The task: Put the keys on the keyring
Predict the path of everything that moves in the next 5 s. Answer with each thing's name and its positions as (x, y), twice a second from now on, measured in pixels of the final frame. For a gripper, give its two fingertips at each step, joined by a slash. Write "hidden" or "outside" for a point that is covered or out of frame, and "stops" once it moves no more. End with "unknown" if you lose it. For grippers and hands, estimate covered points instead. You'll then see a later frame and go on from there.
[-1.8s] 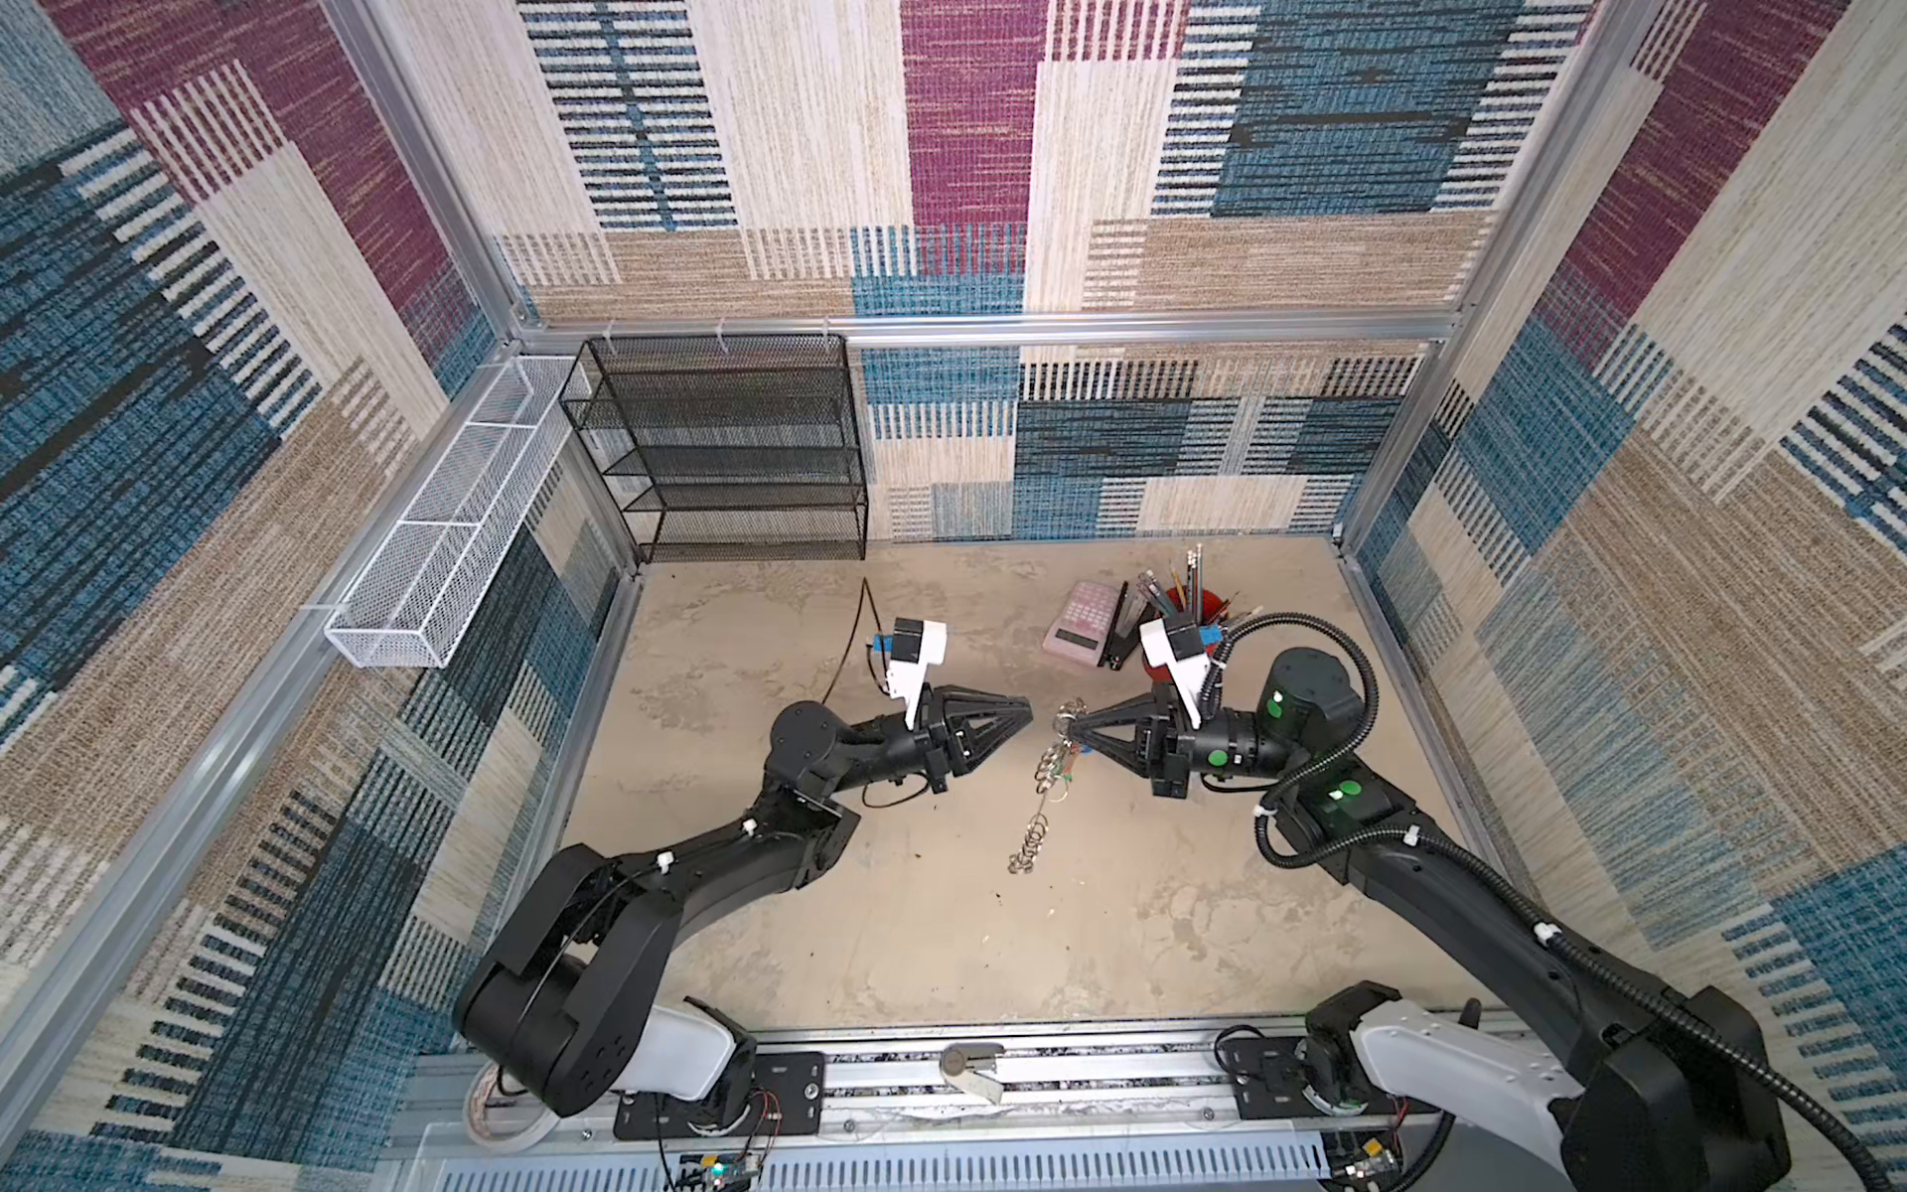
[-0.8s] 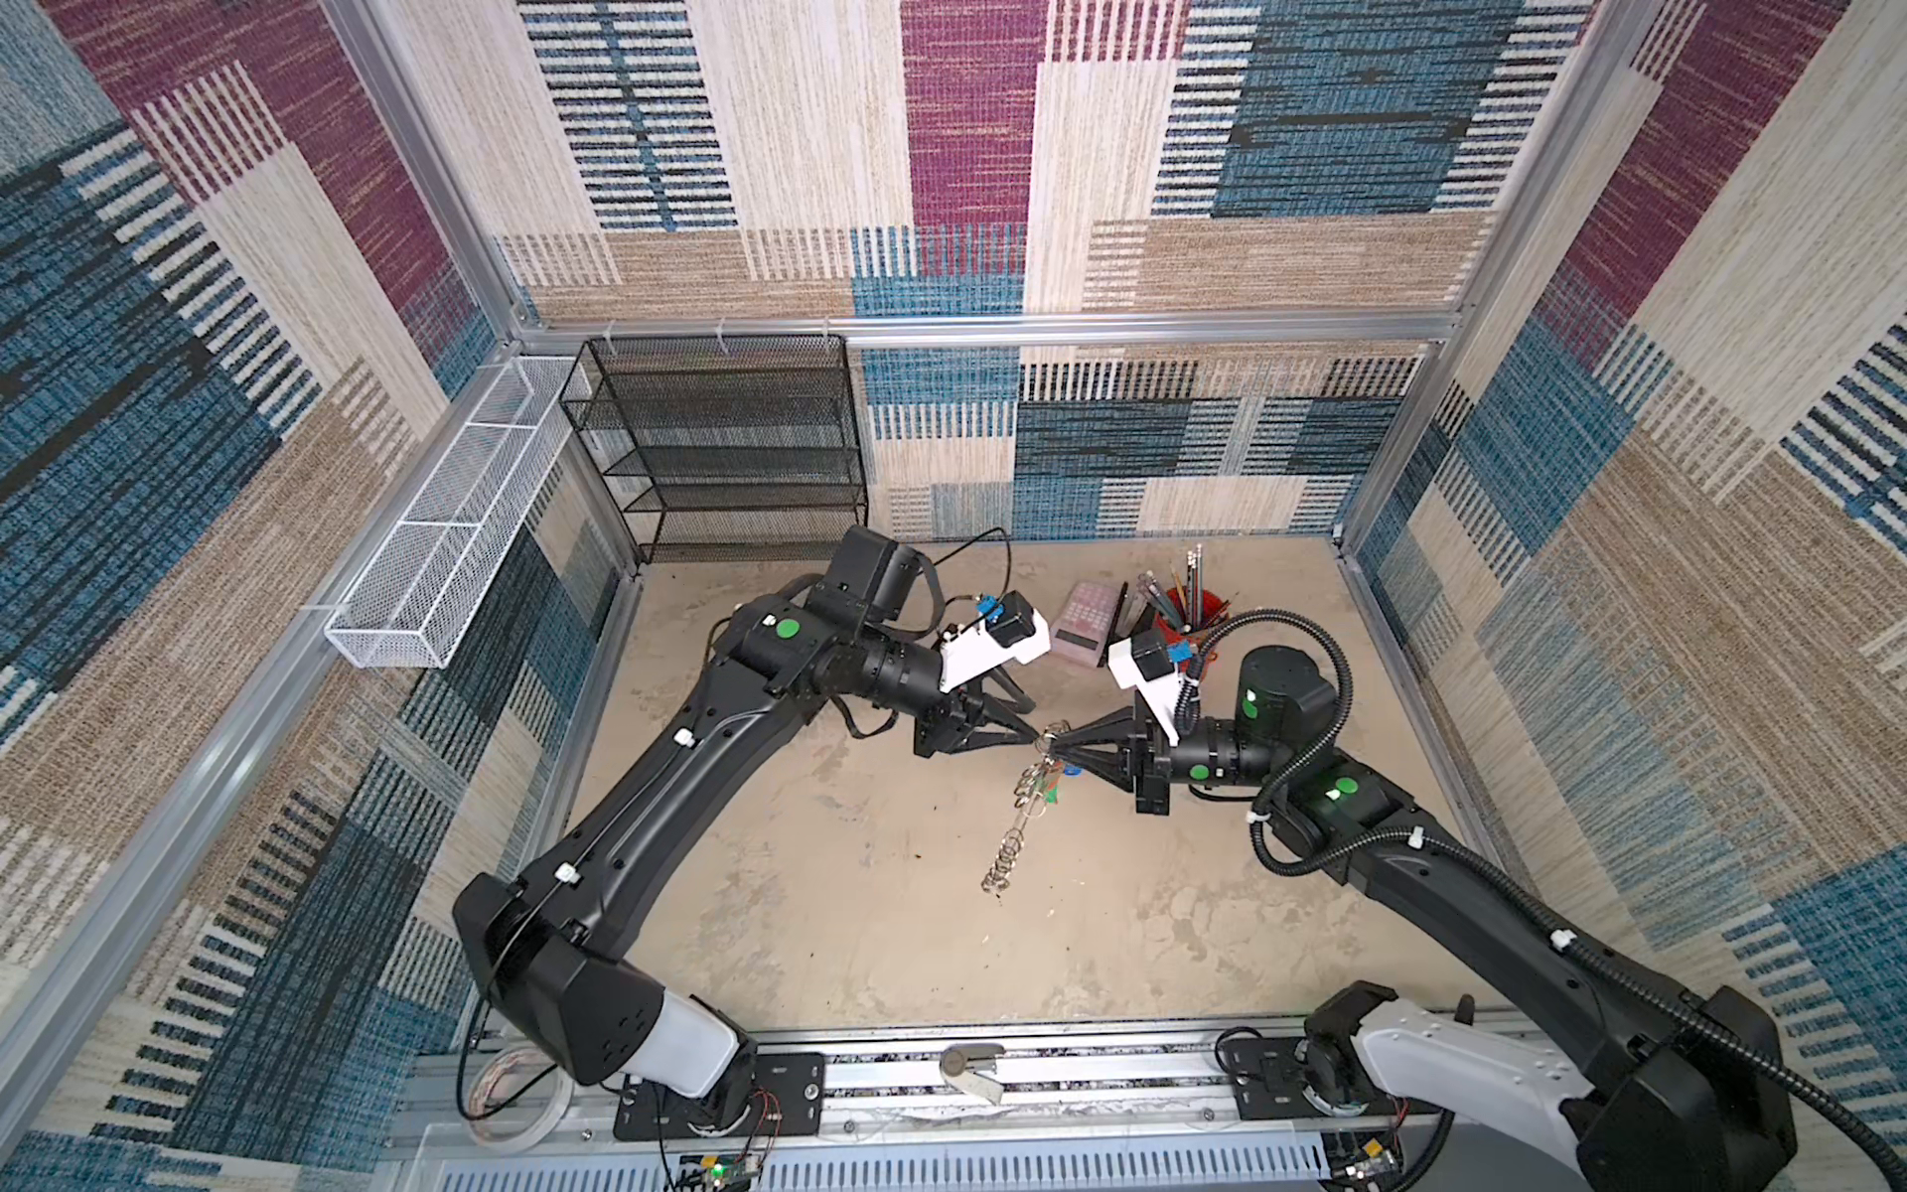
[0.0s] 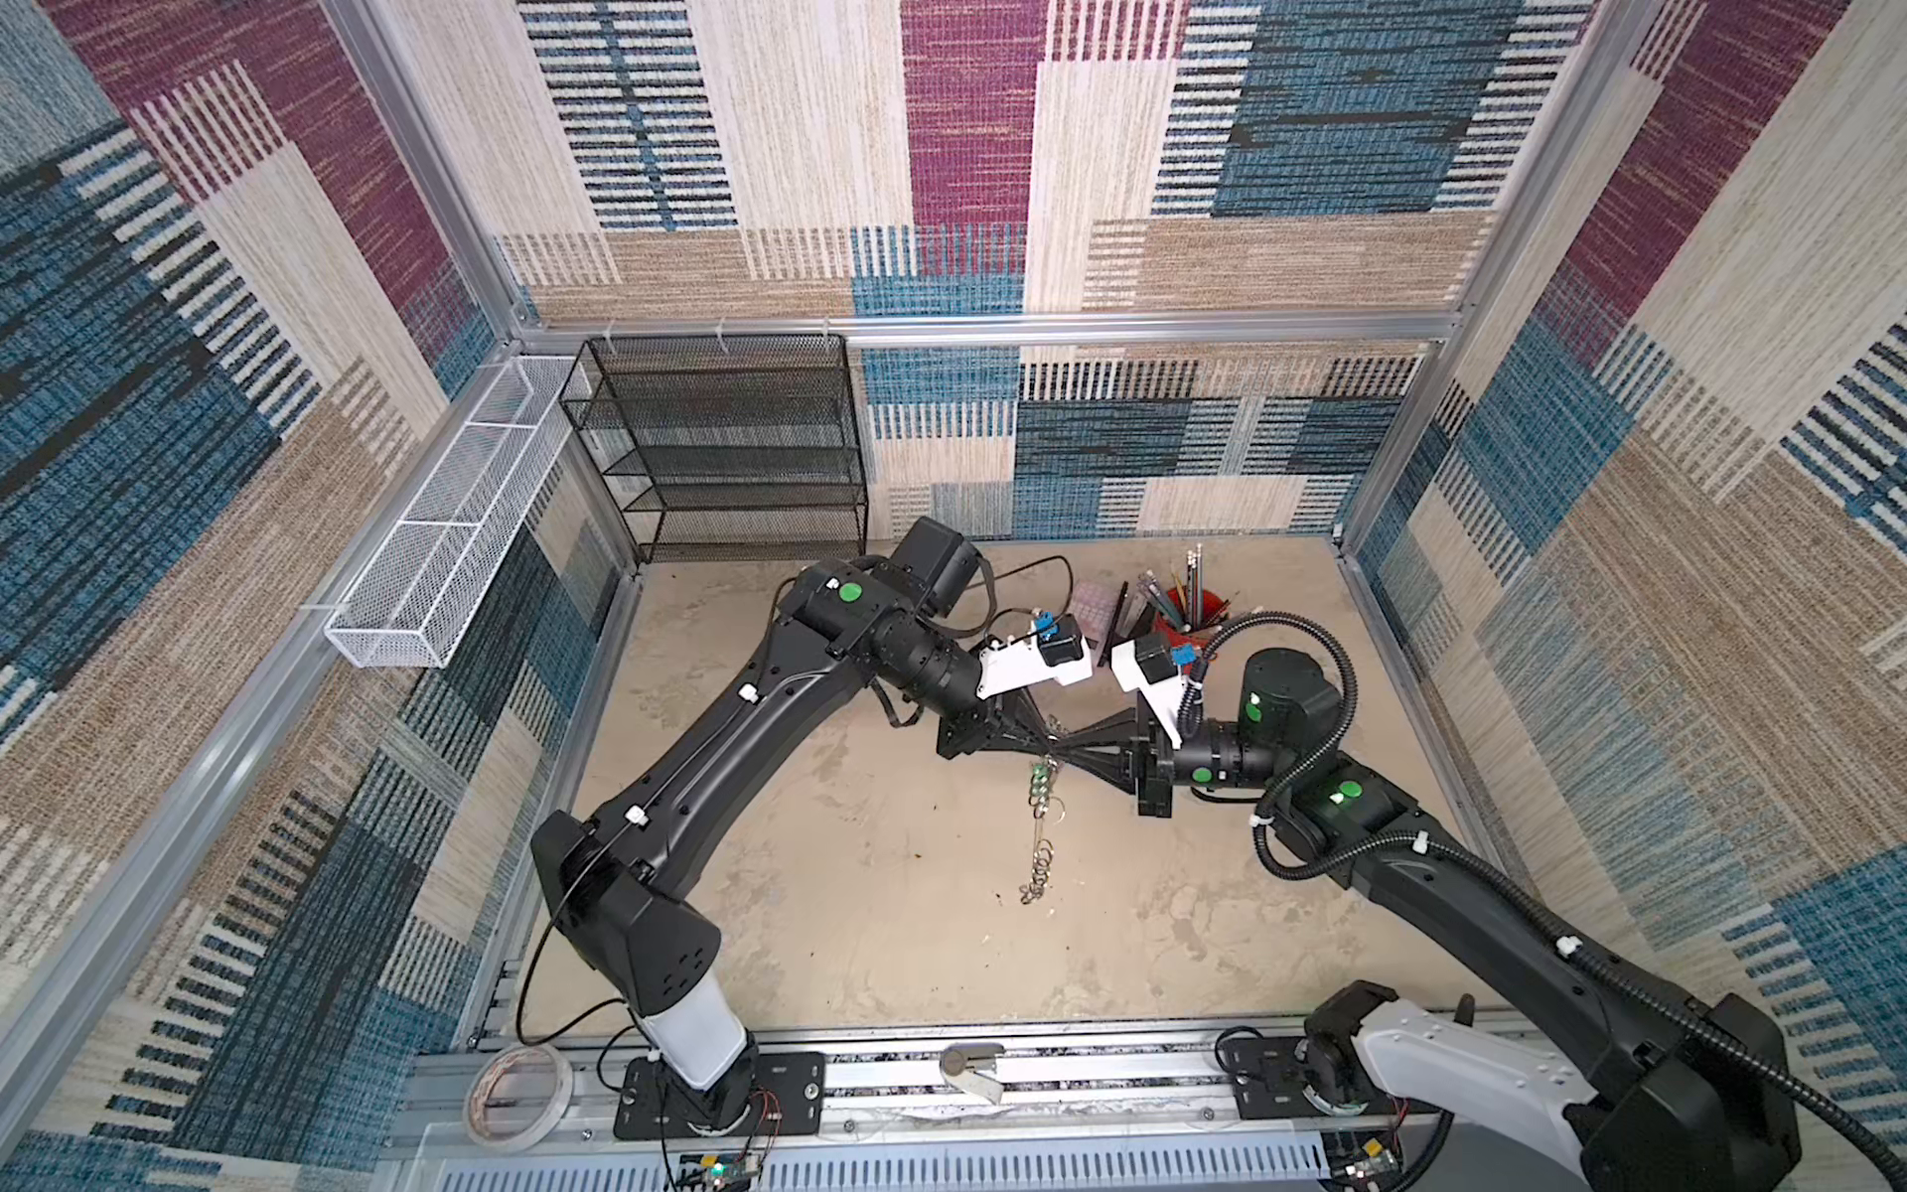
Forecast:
large metal keyring with tagged keys: (1040, 814) (1046, 814) (1037, 805) (1047, 794) (1024, 763) (1021, 735) (1016, 760) (1061, 802) (1029, 810) (1043, 807) (1040, 798)
right gripper: (1049, 742)/(1049, 751) (1049, 742)/(1049, 751) (1073, 706)/(1067, 736) (1063, 719)/(1060, 753) (1050, 724)/(1049, 744) (1040, 730)/(1040, 740) (1046, 730)/(1046, 748) (1055, 732)/(1055, 748) (1060, 723)/(1060, 747) (1056, 713)/(1055, 740) (1069, 722)/(1063, 755)

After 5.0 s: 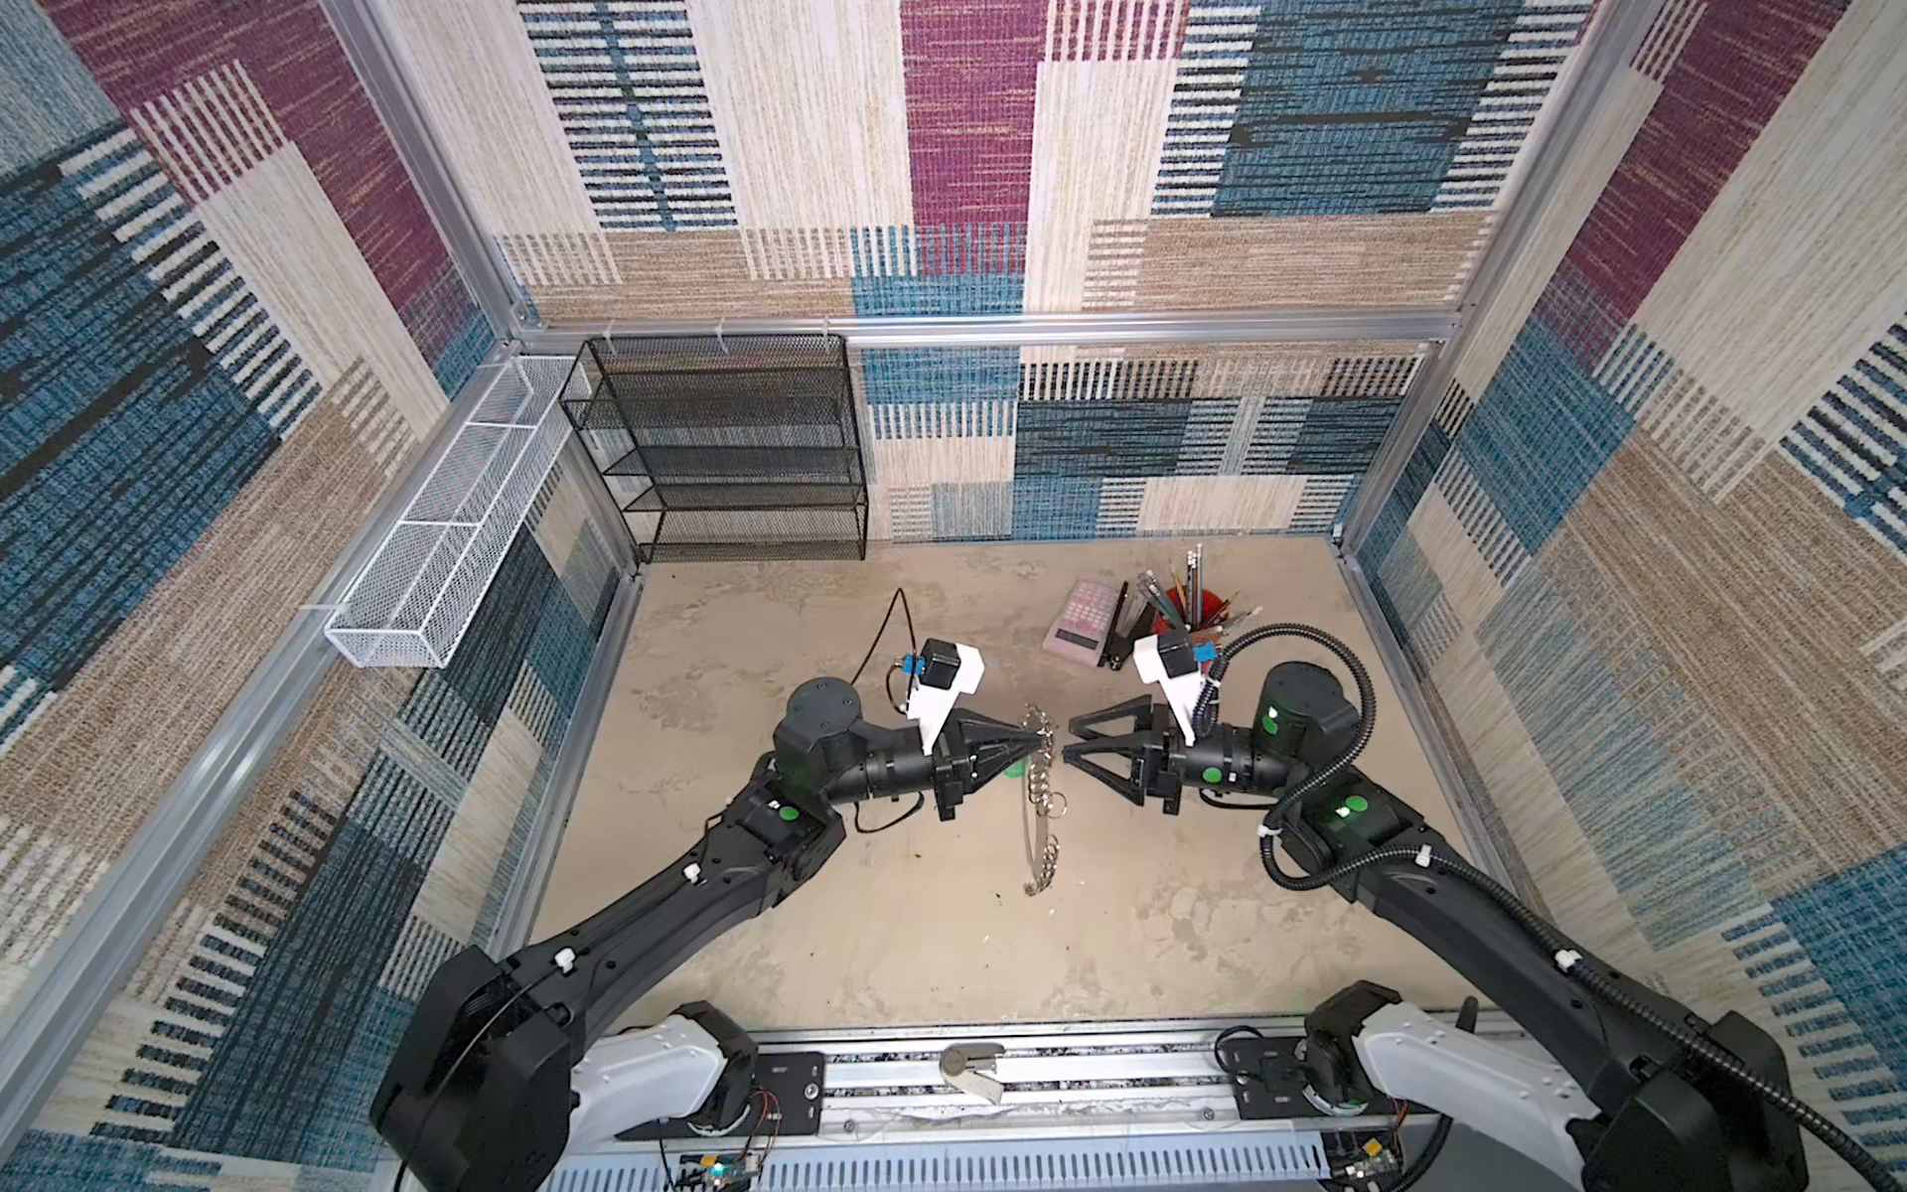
large metal keyring with tagged keys: (1040, 799) (1042, 789) (1043, 787) (1036, 780) (1034, 780) (1027, 779) (1025, 775) (1020, 776) (1071, 787) (1074, 774) (1031, 763)
left gripper: (1046, 736)/(1046, 745) (1053, 721)/(1053, 730) (1057, 718)/(1057, 727) (1043, 713)/(1043, 722) (1037, 715)/(1037, 724) (1030, 713)/(1030, 722) (1021, 710)/(1021, 719) (1026, 708)/(1026, 717) (1075, 719)/(1075, 728) (1042, 713)/(1033, 735) (961, 678)/(952, 722)
right gripper: (1070, 721)/(1064, 754) (1065, 736)/(1054, 771) (1059, 751)/(1057, 765) (1065, 759)/(1065, 768) (1067, 758)/(1067, 766) (1071, 750)/(1071, 759) (1077, 729)/(1077, 738) (1106, 695)/(1104, 715) (1108, 697)/(1138, 757) (1113, 706)/(1148, 774) (1128, 687)/(1158, 757)

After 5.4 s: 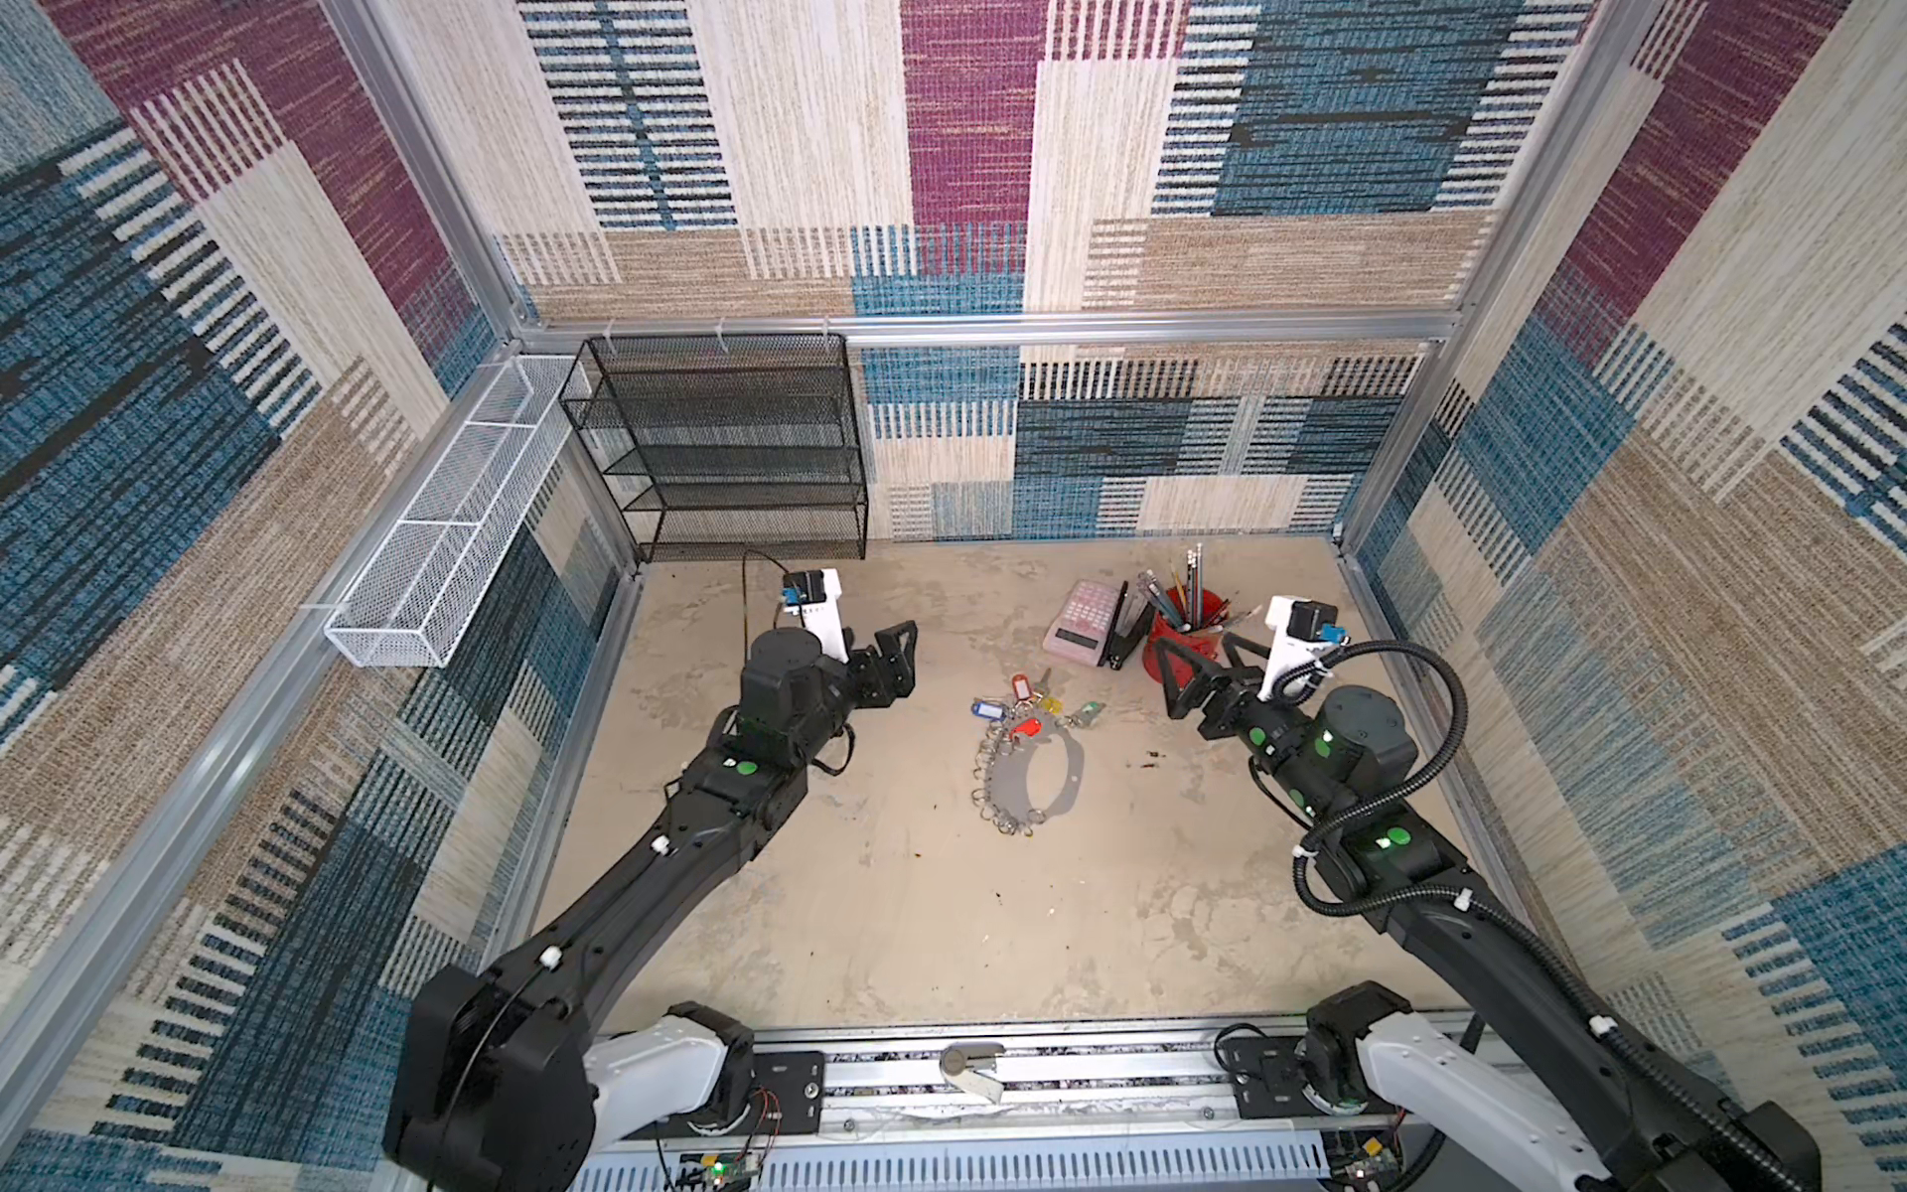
left gripper: (912, 623)/(909, 682) (781, 724)/(793, 778) (769, 739)/(784, 790) (781, 724)/(799, 781) (778, 706)/(793, 760) stops
right gripper: (1156, 644)/(1174, 715) (1245, 706)/(1216, 766) (1272, 688)/(1236, 739) (1275, 673)/(1245, 733) (1251, 682)/(1231, 745) (1243, 679)/(1225, 742) (1233, 685)/(1219, 749) stops

